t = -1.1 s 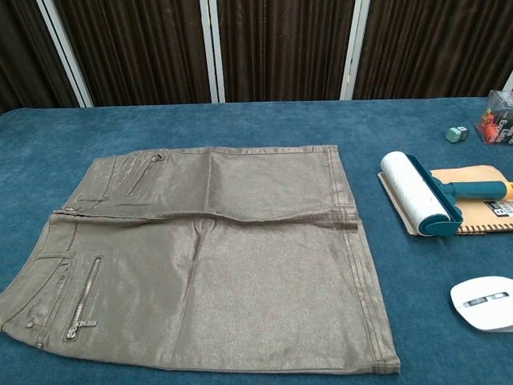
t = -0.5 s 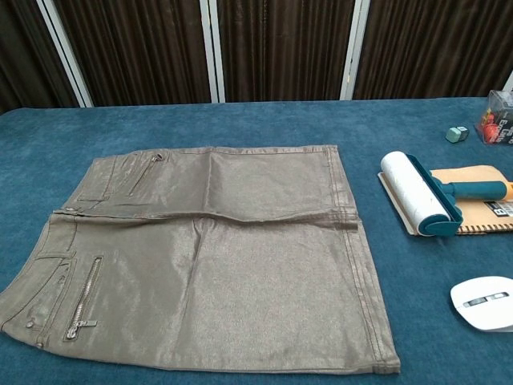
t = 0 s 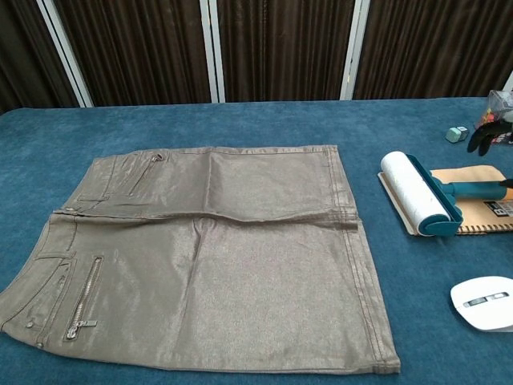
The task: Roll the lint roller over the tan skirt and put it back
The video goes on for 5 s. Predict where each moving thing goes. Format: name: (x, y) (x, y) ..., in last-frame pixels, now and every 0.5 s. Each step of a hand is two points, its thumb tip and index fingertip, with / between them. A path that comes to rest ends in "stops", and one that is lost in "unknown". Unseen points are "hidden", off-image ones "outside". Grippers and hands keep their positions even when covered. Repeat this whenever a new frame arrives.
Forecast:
teal lint roller with white roll: (434, 193) (432, 194) (437, 191) (417, 165) (345, 158) (238, 233) (244, 257) (309, 202) (300, 217) (263, 275) (265, 281)
five-fingered robot hand: (500, 184)/(481, 154) (463, 201)/(448, 178) (470, 196)/(454, 183) (450, 168)/(439, 159) (382, 146)/(368, 140) (277, 201)/(255, 195) (282, 225)/(263, 221) (334, 172)/(315, 170) (323, 186)/(303, 182) (273, 194)/(266, 223) (253, 191)/(269, 229)

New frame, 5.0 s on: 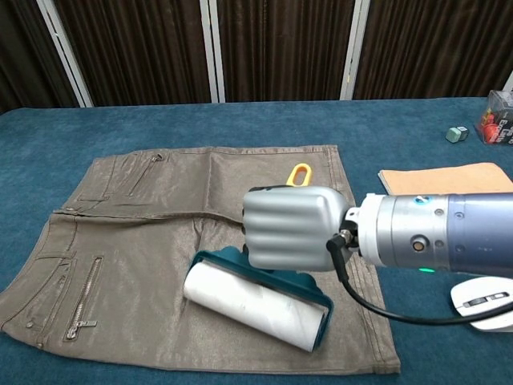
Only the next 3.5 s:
teal lint roller with white roll: (265, 281) (315, 201) (301, 240) (295, 267) (344, 214) (405, 172) (425, 176) (425, 177)
five-fingered robot hand: (253, 191)/(269, 229) (312, 126)/(322, 162) (295, 160)/(308, 196) (287, 185)/(301, 220) (342, 142)/(352, 177) (422, 117)/(409, 144) (491, 172)/(413, 143) (491, 120)/(438, 101)

